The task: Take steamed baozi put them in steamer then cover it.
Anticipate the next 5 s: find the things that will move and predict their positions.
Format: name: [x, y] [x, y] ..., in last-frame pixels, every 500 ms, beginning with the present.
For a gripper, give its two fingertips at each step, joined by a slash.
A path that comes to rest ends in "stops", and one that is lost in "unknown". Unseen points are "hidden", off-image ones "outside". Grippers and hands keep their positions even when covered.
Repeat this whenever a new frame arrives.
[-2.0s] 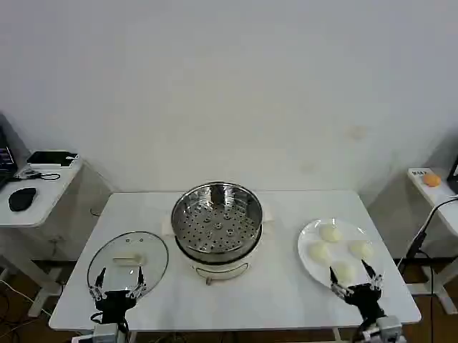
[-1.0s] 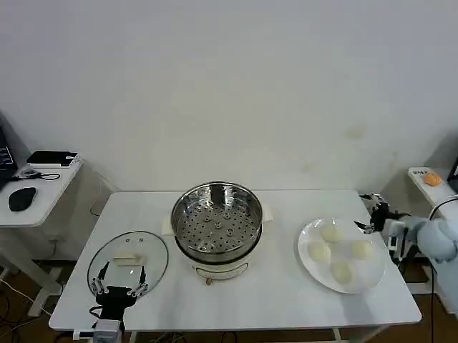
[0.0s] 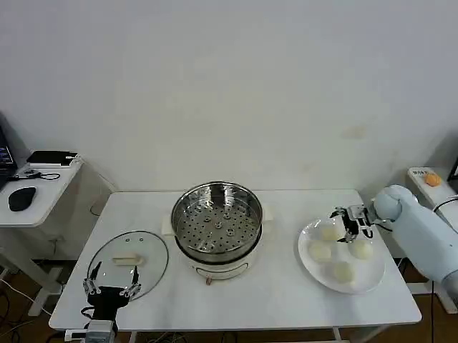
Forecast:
white baozi: [331, 233] [331, 233] [325, 218] [318, 199] [287, 176] [236, 181] [221, 200] [215, 202] stops
robot's left gripper: [106, 259]/[137, 262] [105, 258]/[135, 261] [103, 257]/[134, 261] [101, 258]/[132, 261] [102, 260]/[132, 263] [95, 261]/[126, 264] [92, 261]/[123, 263] [90, 261]/[122, 263] [96, 260]/[126, 262] [87, 251]/[118, 252] [75, 237]/[107, 237]
robot's right gripper: [334, 245]/[328, 226] [334, 244]/[328, 226] [335, 241]/[330, 226] [319, 205]/[314, 190] [270, 178]/[262, 163] [235, 201]/[221, 190] [229, 207]/[214, 200] [225, 209]/[205, 201] [231, 193]/[211, 184] [301, 191]/[285, 173] [333, 235]/[323, 214]

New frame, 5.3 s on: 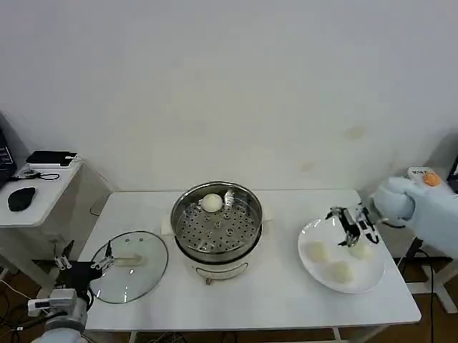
white baozi: [319, 252] [319, 252] [319, 252] [319, 249] [315, 223] [273, 188] [210, 197] [191, 219] [191, 224] stops
robot's left gripper: [79, 237]/[110, 237] [80, 238]/[111, 239] [80, 239]/[111, 240] [81, 240]/[112, 241] [80, 236]/[112, 238] [79, 239]/[110, 241] [78, 240]/[109, 241] [75, 241]/[106, 242] [78, 240]/[109, 241] [82, 239]/[113, 240] [90, 236]/[120, 239]
robot's right gripper: [333, 253]/[325, 231] [326, 263]/[319, 242] [317, 262]/[311, 243] [320, 258]/[315, 244] [312, 225]/[308, 209] [257, 192]/[254, 175] [200, 215]/[197, 199] [189, 230]/[187, 214] [193, 229]/[189, 206] [240, 209]/[233, 185] [317, 236]/[308, 213]

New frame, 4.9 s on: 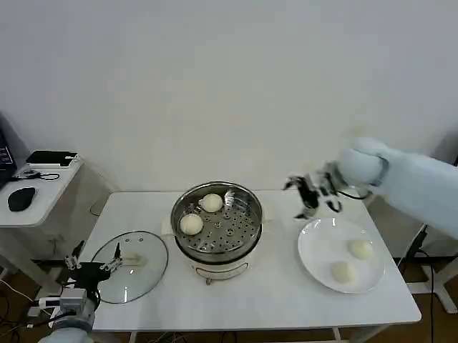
white baozi: [343, 272] [343, 272] [343, 272] [343, 272] [343, 272] [334, 255] [311, 212] [285, 194] [255, 214] [226, 234] [215, 242]
robot's left gripper: [89, 237]/[119, 239] [96, 239]/[126, 242] [96, 242]/[126, 245] [94, 242]/[124, 245] [94, 242]/[124, 244] [92, 241]/[122, 244] [88, 240]/[118, 242] [82, 243]/[112, 245] [72, 246]/[104, 247] stops
robot's right gripper: [304, 227]/[296, 204] [352, 277]/[342, 253] [357, 288]/[347, 264] [350, 286]/[343, 262] [346, 284]/[341, 265] [350, 275]/[344, 258] [326, 216]/[321, 199] [265, 200]/[255, 184] [227, 231]/[213, 219] [222, 248]/[205, 239] [229, 247]/[207, 235]

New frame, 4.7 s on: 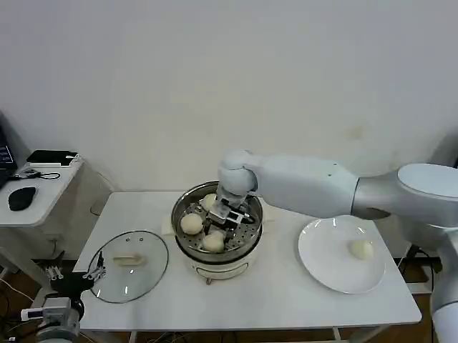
white baozi: [361, 249] [361, 249] [361, 249] [361, 249] [361, 249] [361, 249] [361, 247] [361, 246] [330, 198] [271, 184] [242, 195]
robot's left gripper: [69, 247]/[102, 247] [71, 245]/[103, 246] [77, 242]/[108, 243] [84, 239]/[115, 242] stops
robot's right gripper: [224, 250]/[204, 241] [231, 239]/[210, 226] [252, 195]/[239, 174] [325, 210]/[317, 188] [364, 252]/[358, 230] [368, 261]/[363, 240] [362, 262]/[358, 244] [361, 254]/[358, 239] [330, 206]/[327, 189] [263, 188]/[261, 171] [230, 216]/[230, 199]

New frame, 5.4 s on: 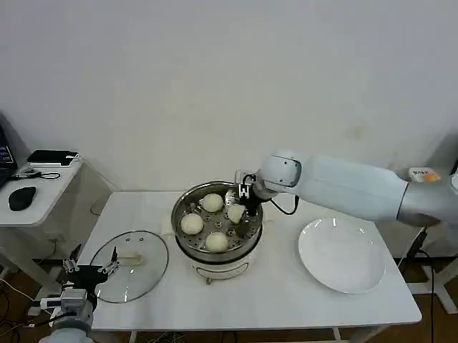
glass lid with cream handle: [128, 267] [128, 267] [128, 267] [128, 267] [128, 267] [128, 267] [128, 267] [128, 267] [128, 265] [123, 258] [114, 247]
robot's left gripper: [85, 241]/[115, 243] [86, 242]/[116, 244] [87, 242]/[117, 244] [90, 243]/[120, 245] [82, 239]/[112, 242] [94, 244]/[114, 256] [119, 252]/[127, 267] [124, 246]/[129, 261] [132, 245]/[132, 245] [131, 243]/[131, 243] [126, 237]/[126, 237]
robot's right gripper: [237, 225]/[237, 208] [237, 230]/[237, 208] [234, 217]/[236, 194] [219, 188]/[230, 164] [279, 167]/[303, 155] [355, 196]/[384, 193] [373, 213]/[404, 212] [373, 227]/[405, 227] [373, 234]/[404, 234] [372, 234]/[403, 234] [368, 233]/[399, 232]

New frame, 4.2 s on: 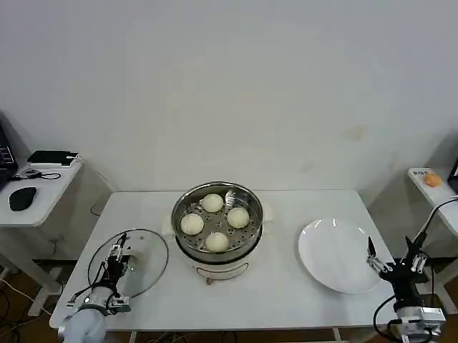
glass lid with cream handle: [128, 264] [119, 254] [110, 243] [105, 227] [139, 220] [166, 217] [188, 216] [210, 215] [217, 216] stops
robot's left gripper: [132, 243]/[132, 243] [129, 242]/[129, 242] [120, 229]/[120, 229] [110, 207]/[110, 207] [145, 196]/[145, 196] [181, 198]/[181, 198] [207, 195]/[207, 195] [221, 194]/[221, 194] [228, 197]/[228, 197] [226, 193]/[226, 203] [221, 190]/[224, 208]
robot's right gripper: [373, 234]/[404, 234] [371, 234]/[402, 234] [364, 232]/[395, 231] [356, 236]/[386, 233] [343, 239]/[372, 235] [325, 241]/[352, 236] [315, 246]/[341, 240] [313, 248]/[338, 242] [311, 250]/[336, 244] [308, 252]/[334, 245] [306, 253]/[331, 246]

